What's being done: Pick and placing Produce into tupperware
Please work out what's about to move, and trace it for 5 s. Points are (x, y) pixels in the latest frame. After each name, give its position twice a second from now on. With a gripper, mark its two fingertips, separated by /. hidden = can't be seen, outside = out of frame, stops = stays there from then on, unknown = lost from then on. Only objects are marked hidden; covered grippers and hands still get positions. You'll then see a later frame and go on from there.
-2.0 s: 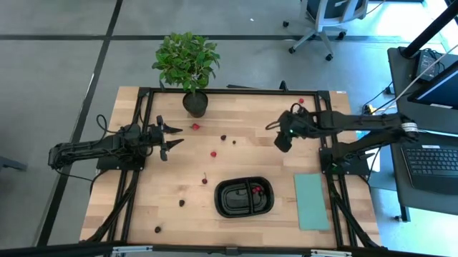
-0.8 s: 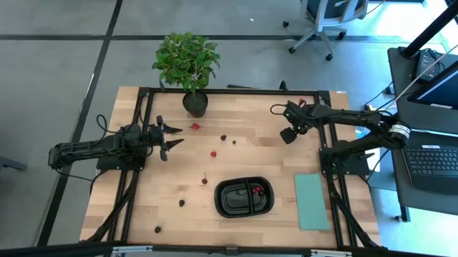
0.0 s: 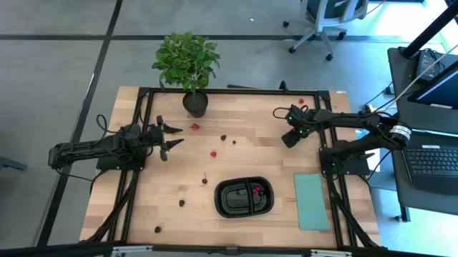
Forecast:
red raspberry: hidden hidden hidden (277, 132) (249, 143) (234, 176) (233, 193) (234, 194) (235, 198) stops
robot's right gripper: (293, 137)/(297, 135) (295, 135)/(295, 135) (295, 135)/(295, 135) (280, 132)/(280, 132) (253, 149)/(253, 149) (239, 180)/(239, 180) (239, 197)/(239, 197) (240, 198)/(240, 198) (240, 198)/(240, 197) (240, 198)/(240, 196) (240, 185)/(239, 176)

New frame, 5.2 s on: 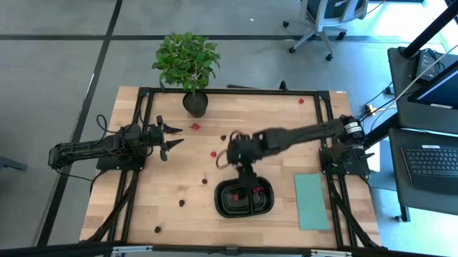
robot's right gripper: (236, 169)/(235, 160) (234, 138)/(236, 130) (231, 140)/(232, 133) (231, 143)/(232, 136) (232, 146)/(234, 140) (233, 144)/(234, 142) (233, 143)/(234, 142) (235, 154)/(235, 152) (240, 183)/(240, 180) (239, 195)/(239, 193) (240, 197)/(240, 194)

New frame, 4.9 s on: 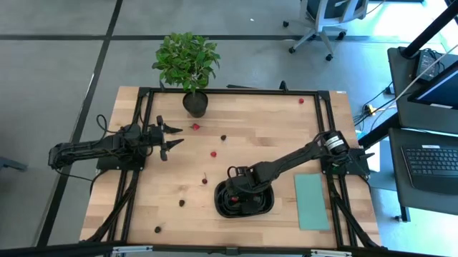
dark blackberry: (223, 138) (223, 138) (223, 138) (223, 138) (223, 138) (223, 138) (223, 138) (223, 138) (223, 138) (226, 138) (236, 151)
robot's right gripper: (240, 196)/(240, 194) (240, 197)/(240, 193) (243, 196)/(242, 189) (246, 176)/(245, 168) (235, 144)/(235, 136) (217, 139)/(218, 127) (215, 138)/(216, 127) (221, 142)/(222, 132) (222, 141)/(223, 135) (223, 139)/(224, 135) (235, 153)/(235, 148)

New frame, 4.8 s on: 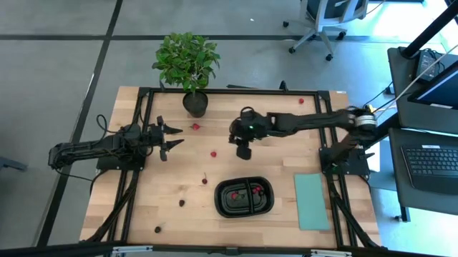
dark blackberry: (231, 138) (243, 171) hidden hidden hidden hidden hidden (233, 198) stops
robot's right gripper: (229, 143)/(230, 138) (242, 176)/(241, 169) (241, 192)/(241, 186) (239, 195)/(239, 189) (239, 196)/(238, 191) (239, 197)/(238, 190) (243, 189)/(242, 181) (254, 138)/(256, 130) (286, 98)/(293, 94) (290, 95)/(298, 93) (292, 95)/(304, 93)

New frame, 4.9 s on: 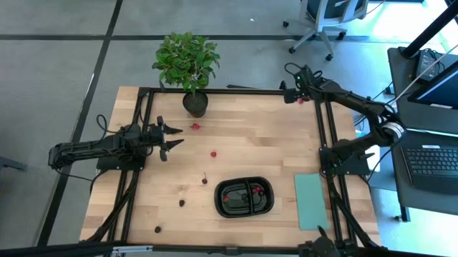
robot's right gripper: (294, 95)/(306, 93) (291, 99)/(303, 98) (294, 99)/(303, 99) (299, 100)/(307, 99) (298, 98)/(308, 97) (296, 99)/(308, 98) (294, 98)/(305, 98) (296, 99)/(305, 99) (294, 101)/(303, 100) (296, 103)/(303, 103) (297, 103)/(302, 103)

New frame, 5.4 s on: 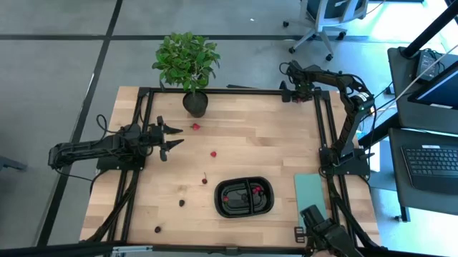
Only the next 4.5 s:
red raspberry: (300, 100) (300, 100) (299, 99) (299, 99) (300, 99) hidden hidden hidden (236, 196) (236, 197)
robot's right gripper: (297, 103)/(302, 102) (295, 100)/(303, 100) (295, 104)/(303, 103) (297, 104)/(301, 103) (298, 104)/(302, 103) (282, 111)/(286, 109) (251, 151)/(253, 146) (233, 194)/(232, 188) (236, 201)/(236, 196) (237, 201)/(236, 195)

